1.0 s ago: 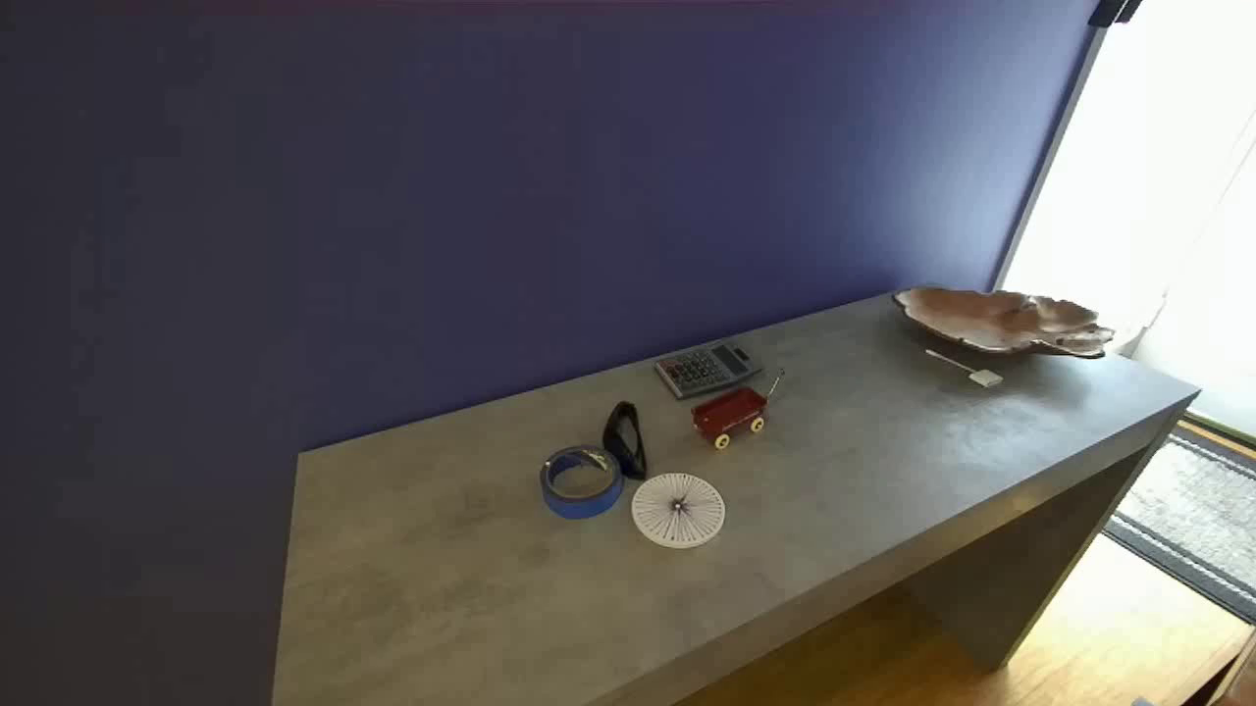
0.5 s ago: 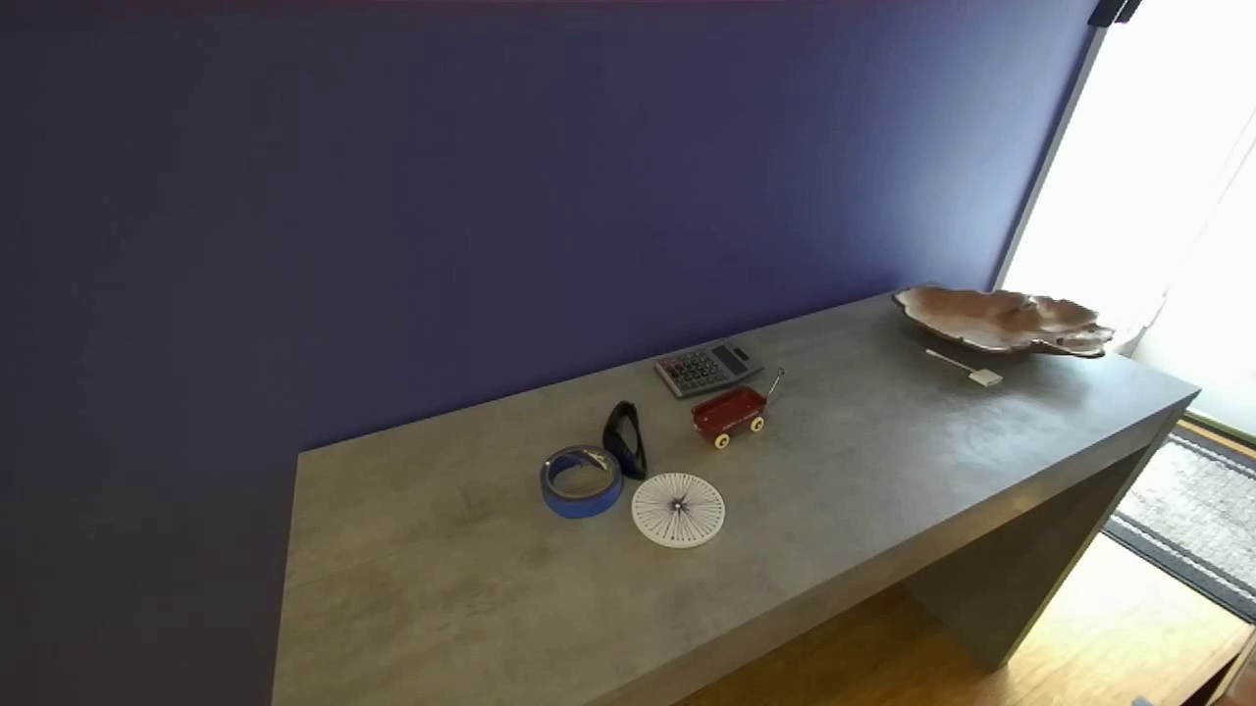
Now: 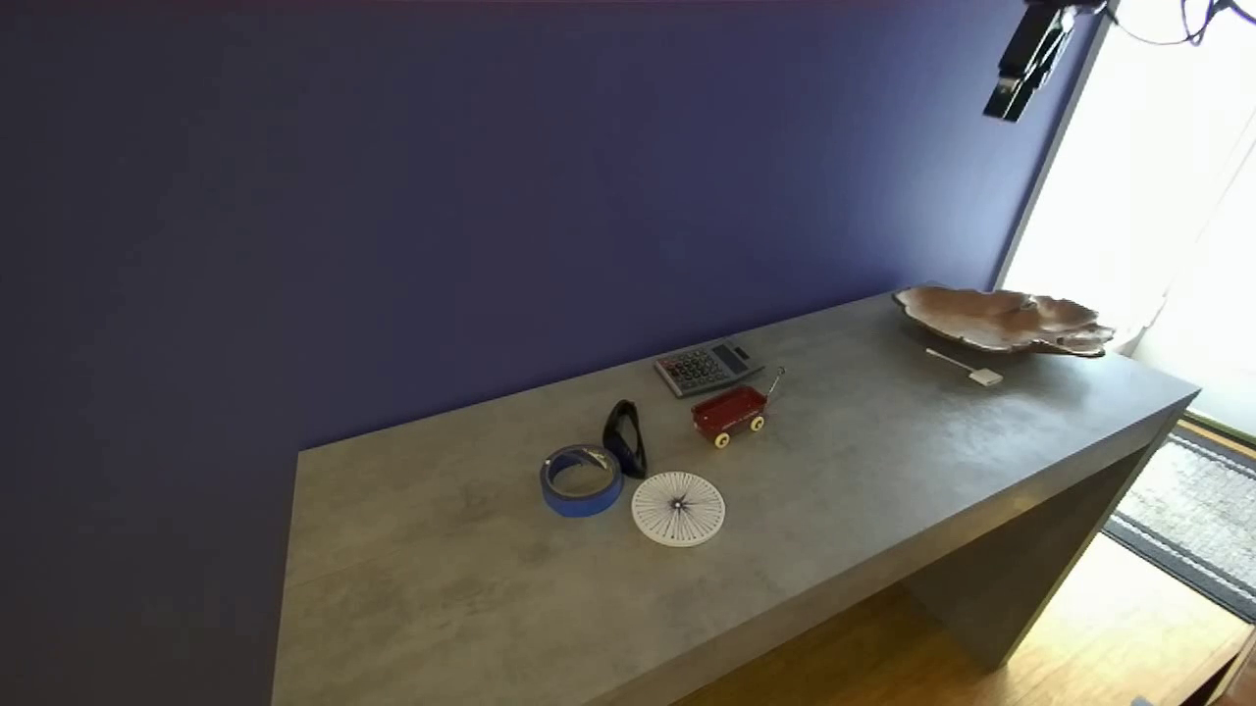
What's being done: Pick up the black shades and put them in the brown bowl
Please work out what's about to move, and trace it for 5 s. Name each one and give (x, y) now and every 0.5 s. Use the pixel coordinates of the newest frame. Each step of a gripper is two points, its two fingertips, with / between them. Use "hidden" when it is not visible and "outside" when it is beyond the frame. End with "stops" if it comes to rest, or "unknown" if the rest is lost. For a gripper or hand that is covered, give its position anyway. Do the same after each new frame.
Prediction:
gripper: (1006, 125)/(991, 122) (960, 233)/(944, 236) (950, 255)/(930, 252) (900, 352)/(892, 365) (882, 359)/(873, 378) (784, 331)/(758, 363) (743, 314)/(711, 353) (716, 388)/(667, 421) (648, 431)/(605, 450) (644, 417)/(601, 430) (646, 437)/(615, 446)

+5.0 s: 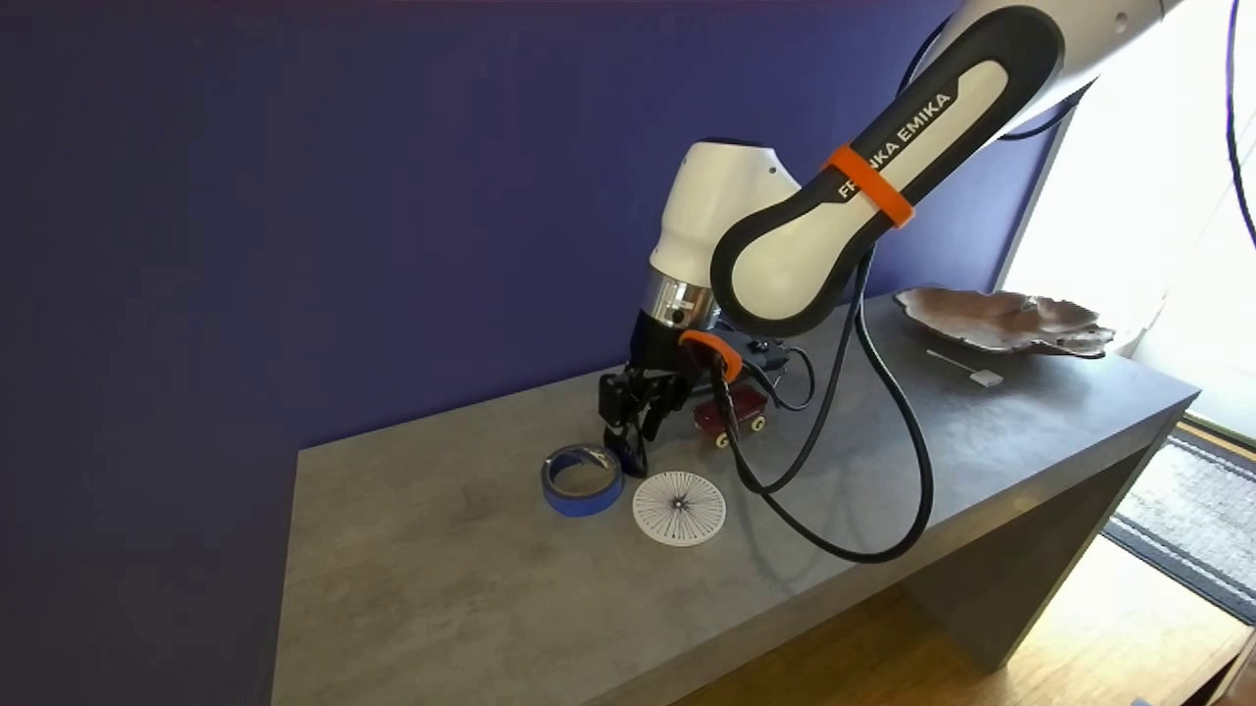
black sunglasses: (624, 439) (626, 439) (621, 371) (685, 295) (766, 273) (882, 261) (931, 260) (975, 268) (962, 288) (952, 310) (948, 314)
gripper: (646, 437)/(615, 446) (623, 451)/(620, 452) (601, 380)/(598, 380) (691, 297)/(688, 296) (746, 270)/(743, 269) (884, 262)/(880, 261) (920, 272)/(917, 271) (970, 275)/(967, 274) (958, 297)/(955, 296) (940, 317)/(931, 315) (995, 292)/(955, 286)

